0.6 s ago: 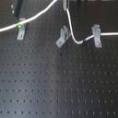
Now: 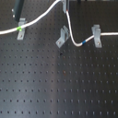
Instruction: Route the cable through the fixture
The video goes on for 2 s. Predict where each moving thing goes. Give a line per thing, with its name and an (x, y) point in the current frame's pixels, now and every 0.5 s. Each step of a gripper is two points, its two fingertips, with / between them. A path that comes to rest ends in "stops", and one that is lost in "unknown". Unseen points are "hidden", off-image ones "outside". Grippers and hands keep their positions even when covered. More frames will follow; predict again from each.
white cable: (69, 19) (69, 26) (69, 25) (65, 23) (62, 22)
robot gripper: (65, 13)/(68, 11) (65, 20)/(69, 19) (65, 19)/(69, 18) (62, 19)/(65, 17) (59, 18)/(62, 17)

